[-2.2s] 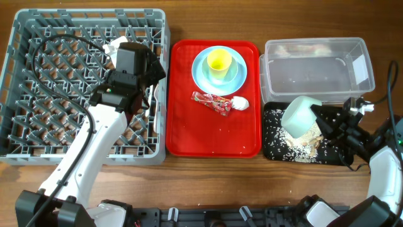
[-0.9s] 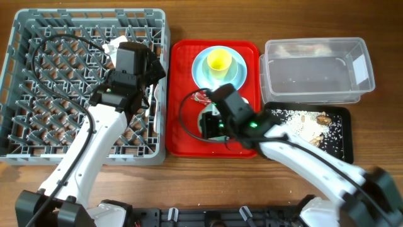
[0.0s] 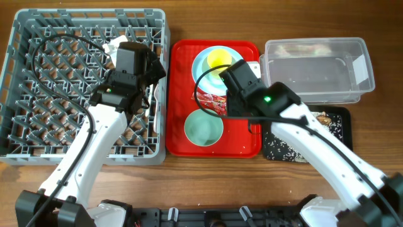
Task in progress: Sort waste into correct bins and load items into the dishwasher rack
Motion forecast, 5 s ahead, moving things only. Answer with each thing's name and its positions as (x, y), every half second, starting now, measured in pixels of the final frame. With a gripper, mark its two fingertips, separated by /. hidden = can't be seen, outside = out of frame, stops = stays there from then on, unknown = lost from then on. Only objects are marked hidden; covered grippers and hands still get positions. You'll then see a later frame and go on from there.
green bowl: (203, 127) (203, 127) (203, 127) (203, 127) (203, 127) (203, 127) (203, 127) (196, 130) (184, 133) stops
robot's right gripper: (233, 100)/(252, 99) (235, 102)/(251, 101) (235, 107)/(251, 106) (246, 102)/(247, 102) (316, 67)/(321, 69) (290, 68)/(319, 76) (232, 111)/(242, 111) (207, 129)/(209, 128) (206, 116)/(229, 111) (206, 115)/(230, 110) (211, 109)/(230, 106)

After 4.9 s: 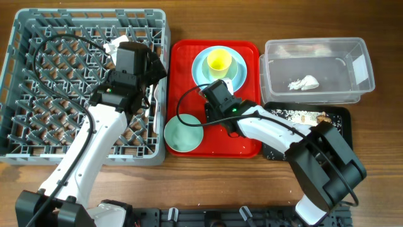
robot's left gripper: (125, 73)/(154, 60) (125, 73)/(154, 60) (125, 73)/(154, 60) (125, 73)/(154, 60) (125, 73)/(154, 60) (135, 75)/(160, 63) (195, 74)/(195, 74) (203, 73)/(203, 73) (207, 80)/(207, 80) (207, 81)/(207, 81) (206, 83)/(206, 83)
robot's right gripper: (211, 109)/(230, 106) (216, 108)/(224, 106) (226, 101)/(226, 101) (309, 65)/(311, 66) (292, 62)/(325, 71) (295, 59)/(328, 69) stops

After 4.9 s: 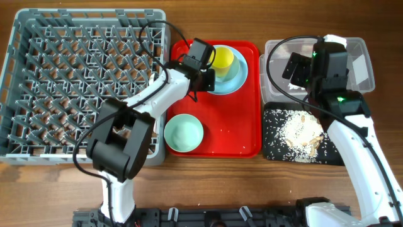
yellow cup: (222, 61) (215, 74) (208, 87) (211, 88) (215, 88) (217, 89) hidden hidden hidden (212, 82) (182, 46)
light blue plate: (220, 69) (215, 83) (210, 96) stops
light blue bowl: (222, 66) (217, 79) (213, 92) (213, 92) (213, 92) (213, 92) hidden hidden (213, 92) hidden (213, 92)
robot's left gripper: (206, 81)/(206, 81) (203, 89)/(203, 89) (193, 112)/(193, 112) (189, 90)/(189, 90) (200, 81)/(200, 81) (210, 83)/(210, 84) (218, 84)/(224, 85) (224, 88)/(233, 93) (229, 95)/(230, 95) (223, 91)/(223, 91) (174, 42)/(174, 42)

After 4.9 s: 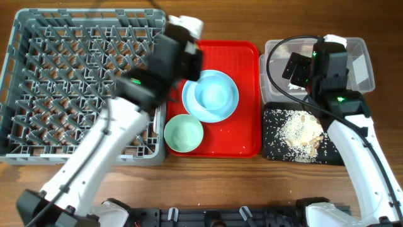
yellow cup: (188, 50) (159, 29) (163, 34) (157, 30) (154, 28) (148, 40) (149, 43) (150, 45) stops
robot's left gripper: (193, 51)/(193, 51) (142, 16)/(142, 16) (162, 32)/(162, 32) (149, 40)/(150, 36) (147, 40)/(147, 40) (138, 45)/(138, 45) (122, 36)/(122, 36) (163, 41)/(163, 41) (139, 46)/(139, 46) (143, 34)/(143, 34) (141, 37)/(141, 37)

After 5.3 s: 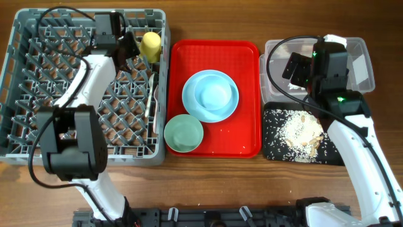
green bowl: (184, 133) (184, 133) (184, 133) (184, 133) (183, 123) (181, 96) (152, 58) (151, 60) (143, 66) (141, 79) (139, 83)
robot's left gripper: (126, 45)/(126, 45) (173, 95)/(177, 94) (202, 136)/(211, 139) (199, 136)/(203, 138) (200, 137)/(200, 137) (201, 94)/(201, 94) (151, 49)/(151, 49) (146, 52)/(146, 52) (136, 64)/(136, 63) (126, 75)/(126, 69) (92, 51)/(96, 47)

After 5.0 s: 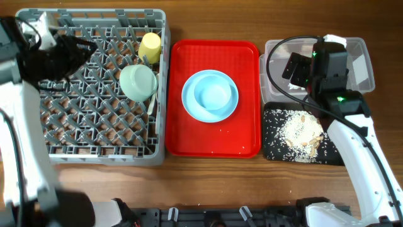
light blue bowl: (213, 92) (213, 92) (213, 92) (213, 92) (213, 92) (213, 92) (213, 92) (213, 92) (213, 92) (193, 90) (157, 86)
robot's left gripper: (92, 51)/(96, 47) (145, 77)/(145, 77) (139, 77)/(139, 77) (138, 78)/(138, 78) (119, 68)/(119, 68) (193, 77)/(222, 78) (235, 99)/(239, 100) (228, 92)/(232, 93) (227, 91)/(231, 92) (228, 100)/(229, 100) (194, 81)/(194, 81)

